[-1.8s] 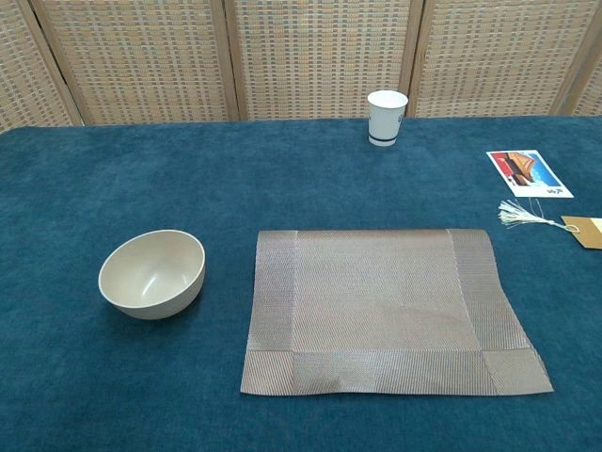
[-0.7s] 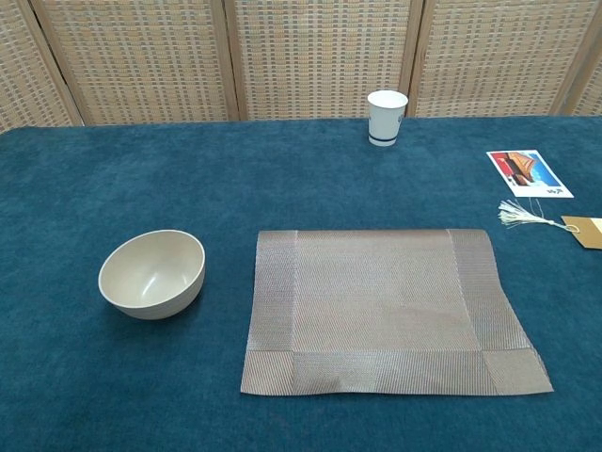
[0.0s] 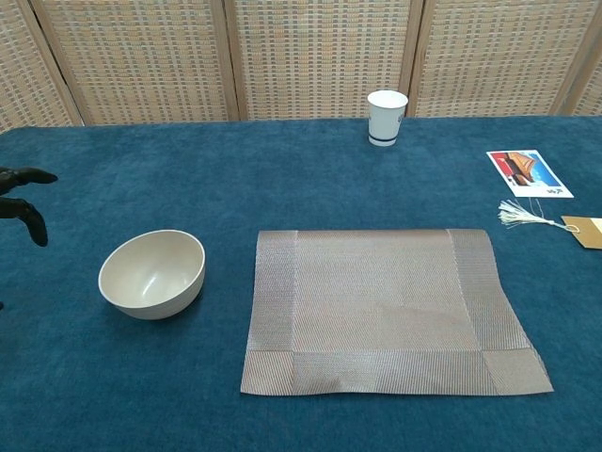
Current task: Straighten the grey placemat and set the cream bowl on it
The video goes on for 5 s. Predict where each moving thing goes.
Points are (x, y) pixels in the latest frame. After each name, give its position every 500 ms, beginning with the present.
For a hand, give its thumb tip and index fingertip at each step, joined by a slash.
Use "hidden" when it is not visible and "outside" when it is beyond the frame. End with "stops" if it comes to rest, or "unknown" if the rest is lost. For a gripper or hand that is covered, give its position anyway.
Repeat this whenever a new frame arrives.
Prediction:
cream bowl: (151, 274) (151, 274) (153, 273) (153, 271) (127, 236) (107, 174) (86, 163) (65, 193) (57, 207) stops
left robot hand: (1, 306)/(43, 244) (77, 315)/(107, 271) (121, 314)/(137, 292) (122, 305)/(134, 291) (81, 248)/(100, 218) (67, 182)/(83, 153) (50, 169)/(64, 143) (28, 221)/(60, 174) (24, 242)/(73, 159) (75, 290)/(141, 192) (157, 369)/(235, 274)

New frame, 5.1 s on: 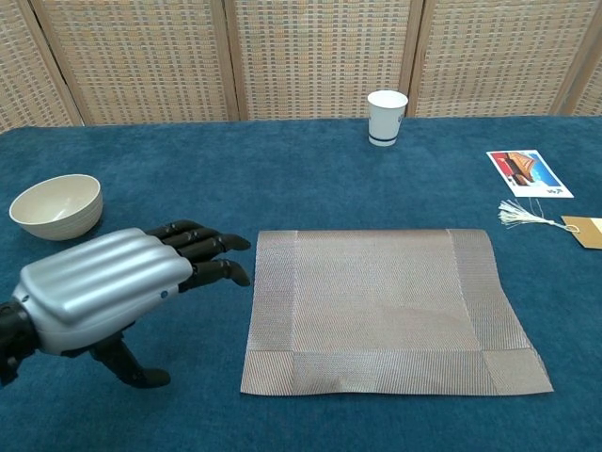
grey placemat: (386, 314) (386, 314) (386, 314) (386, 314) (387, 313) (387, 313) (386, 311) (382, 305) (378, 295) (362, 261) (348, 232)
left robot hand: (168, 379)/(247, 284) (203, 391)/(274, 304) (233, 397)/(297, 317) (250, 395)/(307, 320) (260, 379)/(302, 324) (259, 377)/(271, 355) (259, 351)/(262, 344) (250, 276)/(251, 270) (234, 190)/(233, 184) (222, 135)/(223, 123) (214, 122)/(217, 107)

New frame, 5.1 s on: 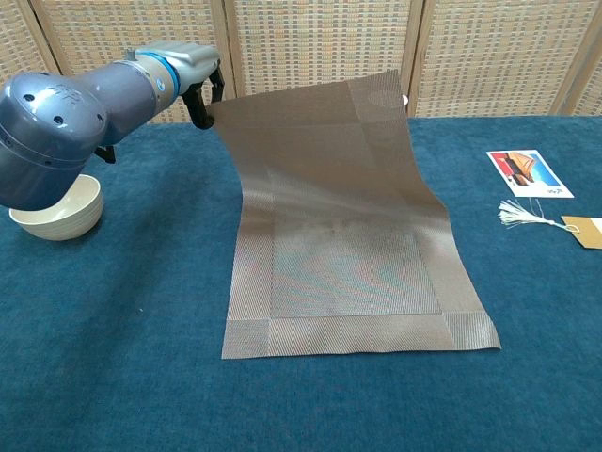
grey placemat: (345, 225) (344, 219) (346, 248) (347, 256) stops
left robot hand: (212, 121)/(214, 105) (209, 106)/(214, 109) (202, 119)/(214, 80) (106, 138)/(129, 56) outside outside outside outside outside outside outside
right robot hand: outside outside outside outside outside (600, 268)/(594, 155) (534, 311)/(488, 192) (499, 344)/(438, 228) (488, 352)/(429, 241) (483, 354)/(429, 244) (472, 342)/(420, 234)

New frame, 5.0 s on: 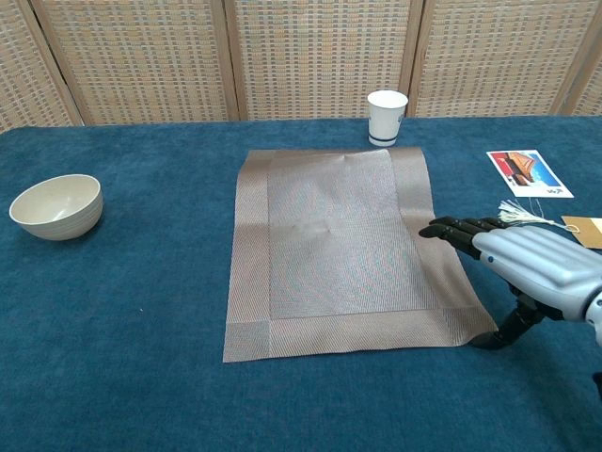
grey placemat: (346, 255) (343, 253) (342, 250) (343, 244) (345, 243) (345, 243) (345, 243) (345, 243) (345, 243) (360, 246) (422, 267)
right robot hand: (472, 342)/(420, 234) (458, 332)/(417, 238) (456, 327)/(437, 280) (460, 315)/(445, 284) (471, 310)/(457, 284) (470, 308)/(461, 292) (467, 304)/(462, 295) (468, 306)/(469, 298) (468, 302)/(469, 294) (504, 280)/(509, 273) (560, 271)/(564, 263)

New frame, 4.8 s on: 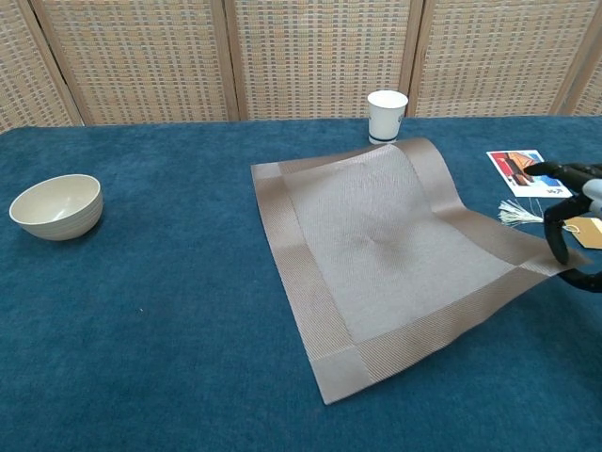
grey placemat: (391, 260) (469, 279) (502, 267) (511, 267) stops
left robot hand: outside outside outside outside (0, 174)/(8, 79) (102, 169)/(144, 72) (223, 200)/(275, 118) (274, 224)/(324, 150) (302, 239)/(352, 171) (309, 243)/(363, 181) (315, 245)/(364, 193)

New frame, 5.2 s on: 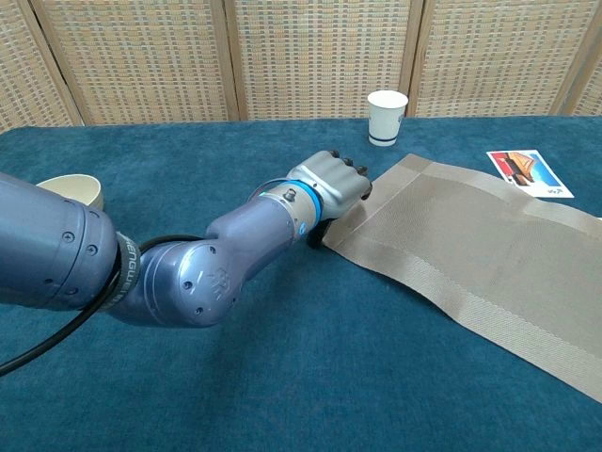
grey placemat: (513, 267) (510, 269) (494, 270) (471, 278) (430, 295) (385, 310) (364, 315) stops
left robot hand: (317, 245)/(364, 198) (351, 213)/(366, 198) (339, 202)/(352, 184) (307, 201)/(323, 184) (254, 228)/(271, 218) (179, 265)/(210, 237) (108, 274)/(174, 193) (19, 242)/(61, 157) outside outside (20, 248)/(46, 209)

